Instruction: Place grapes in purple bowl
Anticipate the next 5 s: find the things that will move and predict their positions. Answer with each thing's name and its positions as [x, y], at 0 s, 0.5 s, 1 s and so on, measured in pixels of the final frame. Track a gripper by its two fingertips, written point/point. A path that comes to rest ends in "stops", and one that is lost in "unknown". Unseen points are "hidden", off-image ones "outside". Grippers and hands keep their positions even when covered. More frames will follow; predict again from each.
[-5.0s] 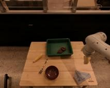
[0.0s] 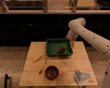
robot's right gripper: [71, 47]/[67, 37] [71, 46]/[67, 36] [71, 45]/[66, 35] [70, 44]/[66, 34] [70, 43]/[66, 34] [69, 43]/[65, 33] [69, 43]/[65, 33] [68, 43]/[65, 33] [68, 43]/[64, 33] [67, 44]/[64, 34] [66, 45]/[63, 35]

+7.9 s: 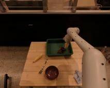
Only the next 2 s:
robot's right gripper: [65, 47]/[63, 39] [65, 48]/[64, 39] [65, 46]/[64, 41] [64, 50]/[62, 41] [64, 52]/[61, 43]

